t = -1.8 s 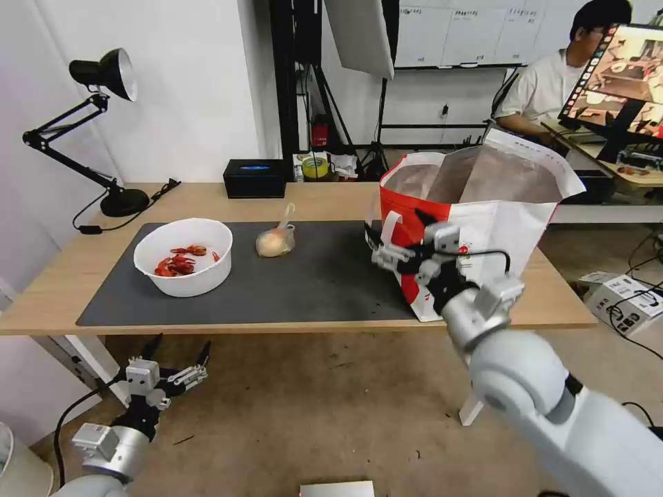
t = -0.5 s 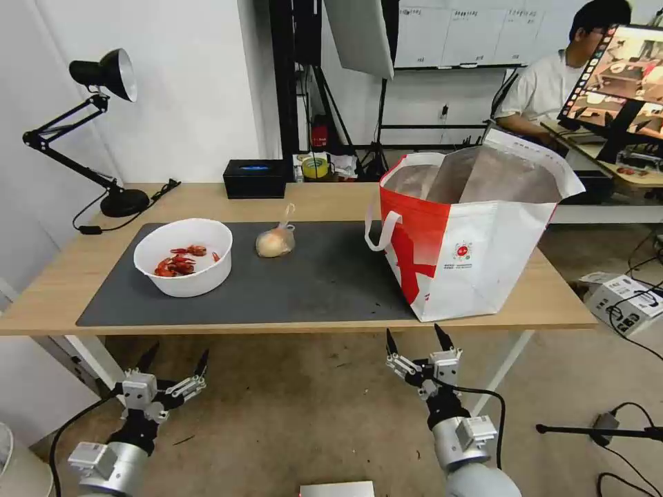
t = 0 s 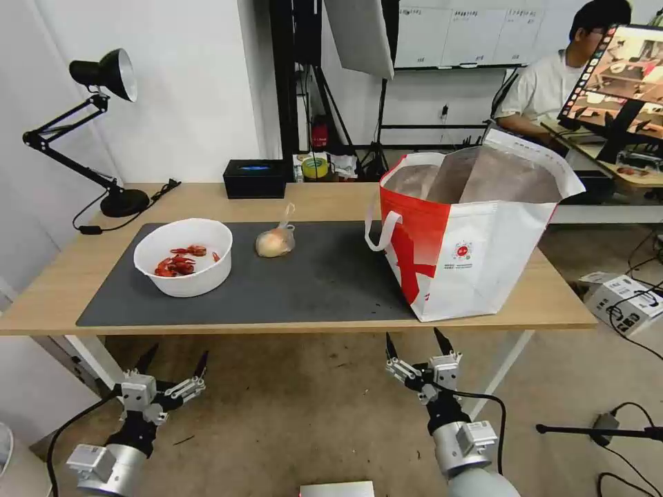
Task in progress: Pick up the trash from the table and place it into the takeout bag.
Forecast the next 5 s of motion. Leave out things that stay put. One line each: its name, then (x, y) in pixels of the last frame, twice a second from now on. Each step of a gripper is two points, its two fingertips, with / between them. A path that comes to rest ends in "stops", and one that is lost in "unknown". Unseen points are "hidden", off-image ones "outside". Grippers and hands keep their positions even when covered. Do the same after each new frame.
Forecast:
round food item in clear plastic bag: (276, 239) (276, 239) (276, 239) (276, 239) (276, 239) (276, 239) (276, 238) (278, 237) (286, 234) (302, 235) (359, 191)
robot's right gripper: (436, 332)/(388, 337) (404, 307)/(358, 318) (364, 274)/(320, 288) (327, 240)/(289, 252) (303, 231)/(267, 242) (292, 225)/(258, 238) (291, 235)/(258, 250) (285, 240)/(264, 249) (281, 239)/(277, 240) (300, 245)/(299, 246) (358, 192)/(356, 193)

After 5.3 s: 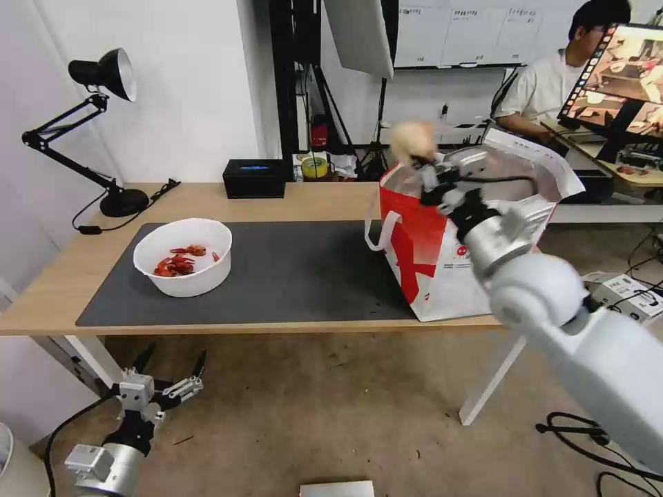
round food item in clear plastic bag: (416, 141) (444, 143) hidden hidden hidden hidden hidden hidden hidden hidden hidden
robot's left gripper: (155, 346)/(205, 352) (158, 343)/(207, 350) (159, 340)/(207, 348) (158, 338)/(206, 346) (156, 339)/(205, 346) (156, 340)/(205, 347) (158, 342)/(207, 348) (156, 343)/(206, 349) (156, 343)/(205, 349) (126, 283)/(177, 292) (101, 245)/(153, 250)
robot's right gripper: (413, 149)/(411, 150) (450, 152)/(440, 153) (462, 156)/(424, 162) (463, 165)/(414, 173) (449, 186)/(398, 197) (448, 248)/(396, 264) (464, 318)/(411, 324) (468, 339)/(416, 340) (462, 338)/(411, 340) stops

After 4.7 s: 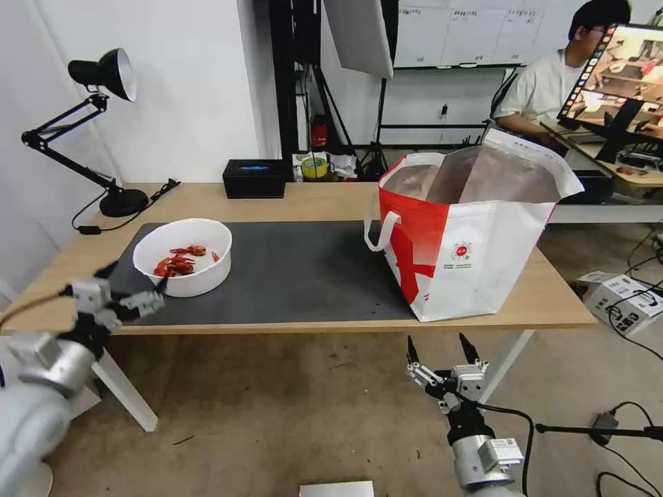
white bowl with crayfish shells: (183, 257) (183, 257) (183, 257) (183, 257) (183, 257) (183, 257) (184, 258) (195, 259) (223, 224) (289, 181) (347, 148)
robot's left gripper: (117, 264)/(169, 274) (94, 247)/(144, 251) (106, 249)/(149, 245) (117, 264)/(157, 254) (131, 268)/(170, 256) (136, 263)/(165, 255) (147, 263)/(154, 261) (159, 255)/(160, 255) (188, 207)/(188, 207) (250, 151)/(251, 151) (308, 128)/(308, 128)

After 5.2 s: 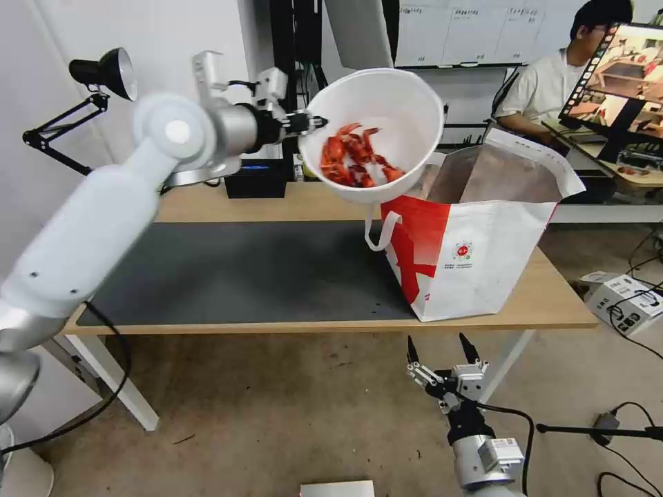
white bowl with crayfish shells: (371, 136) (432, 133) (438, 127) (436, 149) (435, 172) (433, 194) stops
robot's left gripper: (330, 120)/(330, 120) (382, 120)/(382, 120) (387, 123)/(388, 123) (403, 144)/(403, 144) (407, 159)/(420, 162) (383, 153)/(420, 158) (336, 136)/(377, 134) (282, 152)/(321, 152) (245, 178)/(283, 180) (219, 224)/(258, 233) (183, 245)/(224, 252)

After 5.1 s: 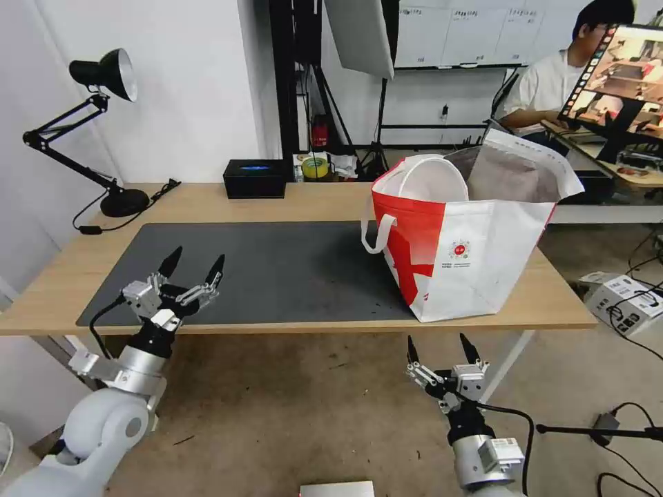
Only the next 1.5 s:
robot's left gripper: (182, 249)/(223, 256) (156, 278)/(200, 283) (130, 306)/(178, 308) (102, 333)/(155, 331)

